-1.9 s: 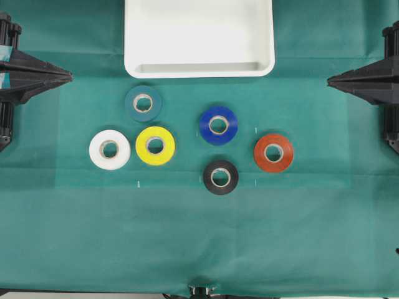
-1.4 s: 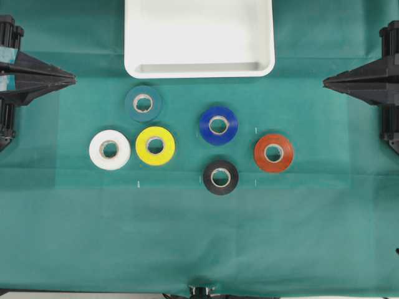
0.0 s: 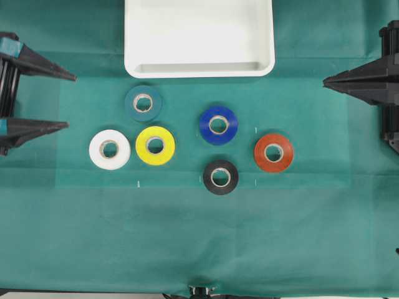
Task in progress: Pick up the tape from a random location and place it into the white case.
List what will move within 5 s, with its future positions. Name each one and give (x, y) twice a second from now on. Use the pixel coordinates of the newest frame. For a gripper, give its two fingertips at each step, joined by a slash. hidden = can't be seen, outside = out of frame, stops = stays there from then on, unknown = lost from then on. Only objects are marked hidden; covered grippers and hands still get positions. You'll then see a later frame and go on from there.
robot's left gripper: (78, 75)/(67, 132) (78, 78)/(66, 135) (111, 83)/(100, 140) (204, 96)/(196, 154) (253, 102)/(246, 159) (259, 102)/(253, 158) (254, 113)/(246, 163) (255, 125)/(239, 173) (254, 125)/(237, 173) (261, 143)/(229, 182) (261, 142)/(230, 181)

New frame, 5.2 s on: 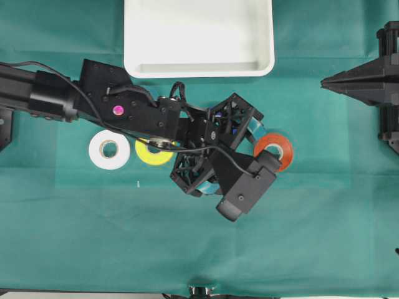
black tape roll: hidden hidden (221, 178) (221, 178) (221, 178) (221, 177) (221, 175) (221, 176) (224, 181) (226, 189) (226, 197)
robot's left gripper: (257, 141)/(227, 179) (251, 144)/(222, 179) (245, 147)/(218, 180) (243, 150)/(217, 182) (242, 150)/(217, 181) (242, 150)/(217, 181) (231, 163)/(226, 169) (231, 164)/(225, 170) (236, 168)/(231, 175) (239, 173)/(233, 181) (241, 181)/(234, 190)

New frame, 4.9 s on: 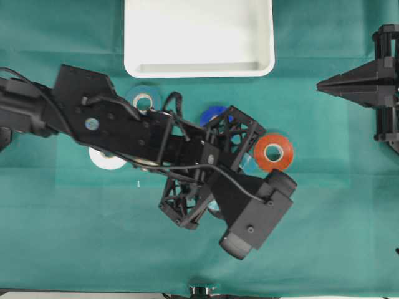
black tape roll: (228, 197) (222, 198) (221, 198) (222, 197) (227, 134) (225, 56) (216, 30) (207, 5) (206, 5) (200, 22) (191, 27)
robot's left gripper: (242, 180)/(235, 189) (235, 180)/(229, 189) (235, 180)/(229, 189) (235, 180)/(229, 190) (241, 117)/(236, 127) (229, 22)/(227, 33) outside outside outside (205, 1)/(204, 11) (192, 8)/(192, 16)

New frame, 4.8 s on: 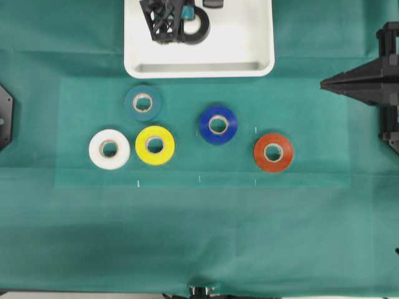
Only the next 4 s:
robot's left gripper: (193, 7)/(193, 16) (192, 15)/(193, 23) (190, 14)/(190, 22) outside/(192, 36) outside/(192, 30) outside/(190, 34) outside/(190, 24) outside/(189, 25) unknown

